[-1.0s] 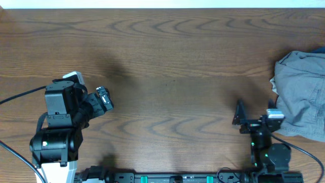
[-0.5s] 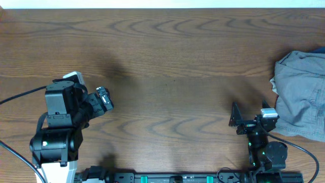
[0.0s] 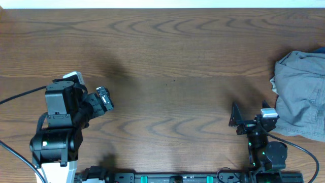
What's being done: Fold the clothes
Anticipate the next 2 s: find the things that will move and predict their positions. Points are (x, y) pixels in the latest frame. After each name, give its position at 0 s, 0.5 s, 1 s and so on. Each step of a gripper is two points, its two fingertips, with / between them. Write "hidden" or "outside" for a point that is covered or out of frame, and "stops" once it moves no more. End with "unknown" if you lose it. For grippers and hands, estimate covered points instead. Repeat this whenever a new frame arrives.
robot's left gripper: (82, 100)/(108, 91) (83, 101)/(109, 92) (80, 110)/(105, 103) (81, 106)/(106, 100) (81, 106)/(105, 100)

